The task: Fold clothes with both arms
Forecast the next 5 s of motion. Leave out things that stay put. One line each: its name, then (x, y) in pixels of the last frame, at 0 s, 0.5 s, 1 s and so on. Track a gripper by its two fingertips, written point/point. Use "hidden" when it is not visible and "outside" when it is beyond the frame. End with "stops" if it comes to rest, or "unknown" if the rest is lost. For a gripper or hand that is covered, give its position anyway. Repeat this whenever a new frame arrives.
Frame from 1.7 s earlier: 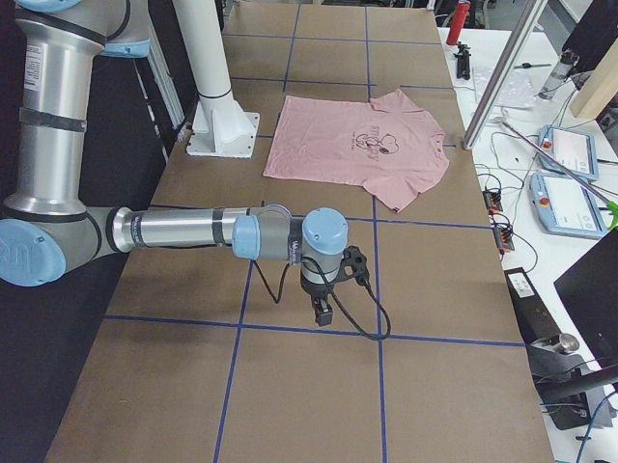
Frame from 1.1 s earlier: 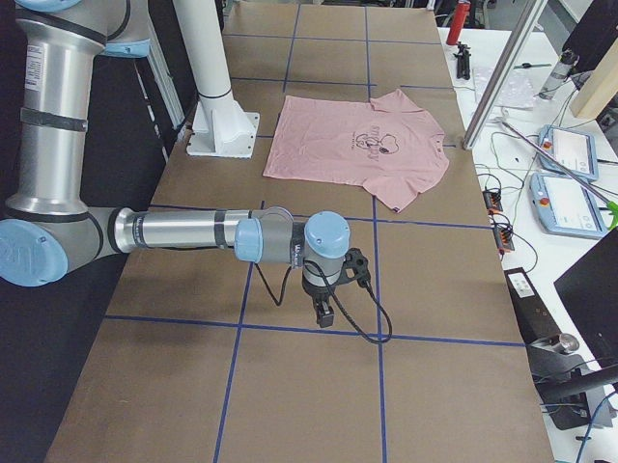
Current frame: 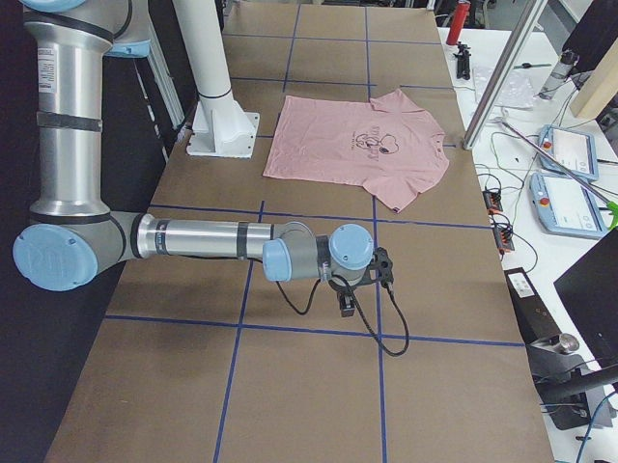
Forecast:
robot's left gripper: outside outside outside outside outside outside outside outside outside (355, 2)/(350, 6) (379, 33)/(375, 38)
robot's right gripper: (339, 273)/(345, 306) (379, 229)/(381, 255) (393, 193)/(389, 214) (402, 193)/(396, 209) (401, 199)/(396, 214) (400, 206)/(397, 214) (402, 197)/(402, 197) (401, 169)/(401, 170) (394, 163)/(394, 166) (393, 150)/(392, 165) (381, 143)/(379, 162)

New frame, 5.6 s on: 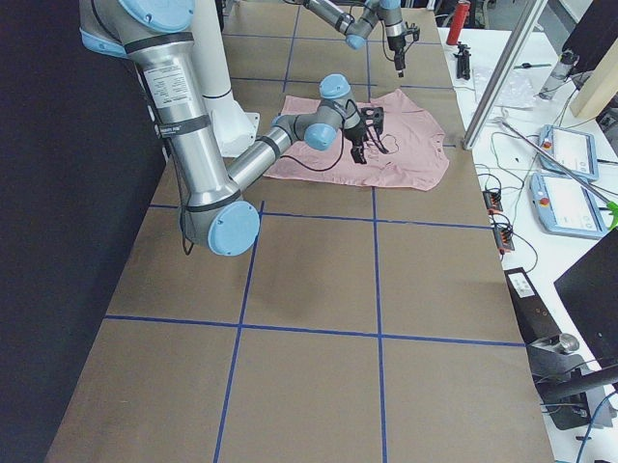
robot's left gripper: (403, 70)/(401, 78) (401, 85)/(399, 92) (399, 90)/(398, 95) (401, 93)/(401, 93) (399, 104)/(399, 104) (406, 113)/(406, 113) (406, 118)/(406, 119) (402, 120)/(402, 122) (379, 117)/(382, 120) (356, 107)/(359, 111) (346, 101)/(349, 106)
robot's right gripper: (366, 142)/(365, 163) (365, 143)/(363, 164) (365, 144)/(364, 165) (365, 144)/(363, 165) (366, 148)/(364, 169) (365, 150)/(363, 171) (365, 150)/(363, 171) (365, 150)/(363, 170) (345, 139)/(337, 159) (297, 145)/(284, 162) (275, 164)/(262, 177)

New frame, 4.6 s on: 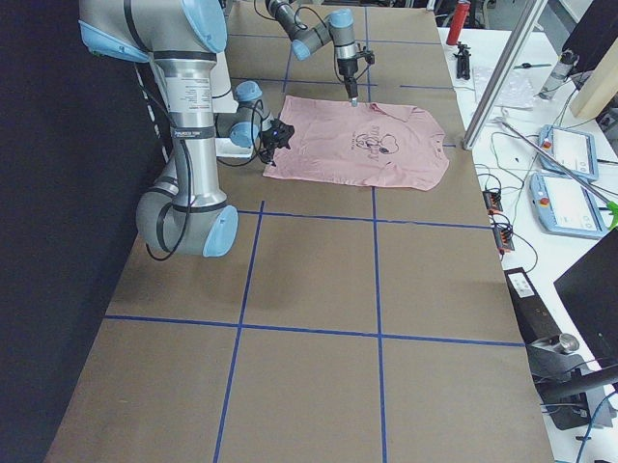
robot's left gripper: (352, 104)/(355, 108) (346, 101)/(348, 106) (344, 100)/(347, 104) (344, 98)/(346, 103) (343, 98)/(346, 102) (341, 95)/(344, 100) (330, 87)/(333, 91) (306, 90)/(310, 95) (294, 91)/(297, 98) (288, 94)/(291, 100) (284, 96)/(286, 102)
robot's right gripper: (289, 149)/(276, 165) (273, 166)/(260, 179) (270, 167)/(259, 179) (270, 168)/(259, 180) (268, 171)/(261, 178) (266, 173)/(265, 173) (268, 165)/(268, 166) stops

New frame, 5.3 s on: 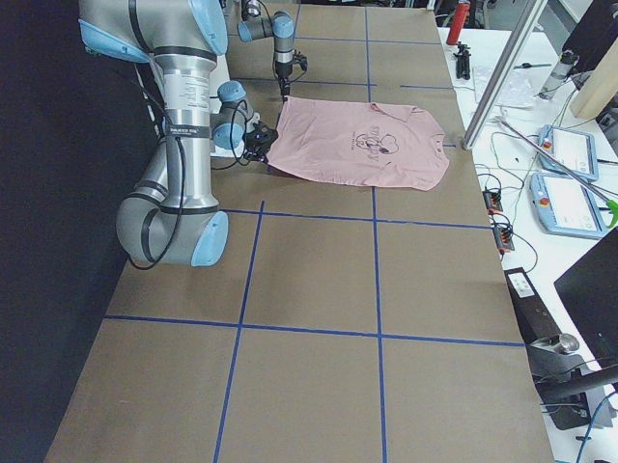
pink t-shirt: (356, 144) (356, 144) (356, 144) (354, 144) (350, 144) (350, 144) (361, 147) (370, 149) (376, 149) (381, 149) (382, 149)
robot's left gripper: (283, 97)/(285, 102) (284, 98)/(285, 102) (284, 100)/(284, 100) (280, 91)/(280, 92) (268, 84)/(268, 84) (277, 82)/(277, 82) (309, 91)/(309, 92) (345, 87)/(346, 87) (357, 77)/(357, 77) (368, 72)/(368, 72) (380, 84)/(380, 84)
robot's right gripper: (266, 163)/(266, 163) (266, 163)/(266, 163) (266, 163)/(266, 163) (262, 165)/(262, 165) (256, 161)/(256, 161) (278, 151)/(278, 151) (323, 156)/(323, 156) (363, 155)/(363, 155) (377, 153)/(377, 154) (398, 152)/(398, 152) (410, 160)/(410, 160)

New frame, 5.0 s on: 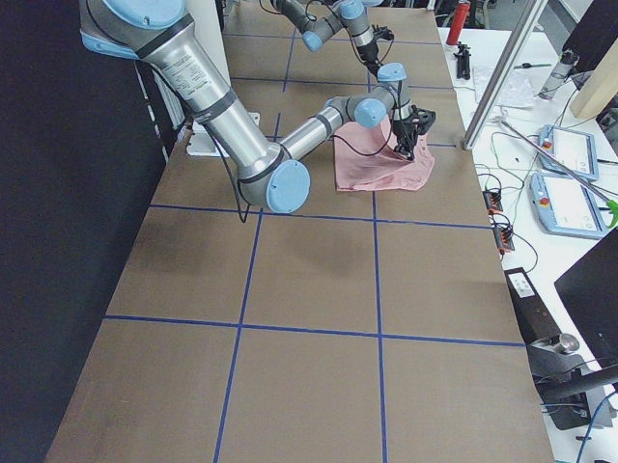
robot's left gripper: (381, 85)/(382, 85) (391, 94)/(391, 94) (394, 99)/(394, 99) (395, 100)/(395, 101) (393, 99)/(395, 100) (390, 94)/(392, 95) stops
robot's right gripper: (411, 161)/(411, 161) (417, 177)/(417, 177) (419, 180)/(419, 180) (417, 177)/(417, 178) (414, 171)/(411, 177) (374, 172)/(368, 182) (349, 172)/(340, 184) (345, 177)/(336, 188) (348, 181)/(339, 192) (348, 183)/(339, 193) (345, 188)/(343, 189)

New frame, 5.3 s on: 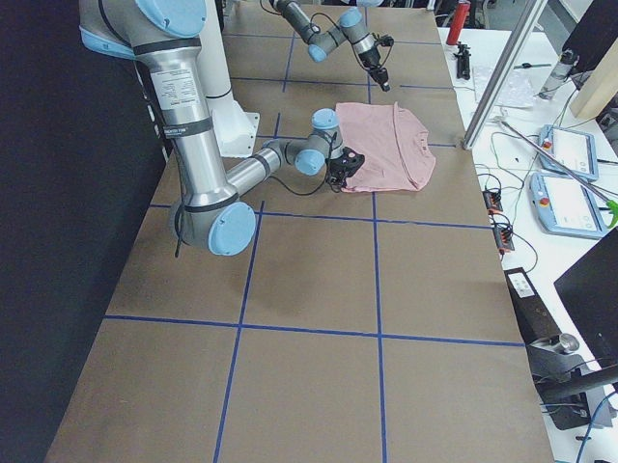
pink t-shirt: (383, 148) (370, 153) (343, 159) (314, 165) (312, 165) (312, 165) (312, 165) (312, 165) (324, 157) (340, 146) (352, 138)
robot's left gripper: (386, 92)/(388, 93) (385, 91)/(387, 92) (383, 92)/(385, 93) (361, 97)/(365, 97) (326, 106)/(330, 108) (317, 112)/(321, 115) (320, 113)/(323, 116) (322, 114)/(322, 114) (335, 106)/(335, 106) (375, 94)/(375, 94) (406, 103)/(406, 103)
robot's right gripper: (344, 186)/(344, 186) (322, 178)/(322, 179) (254, 161)/(254, 162) (243, 157)/(235, 166) (287, 151)/(271, 169) (301, 160)/(286, 177) stops

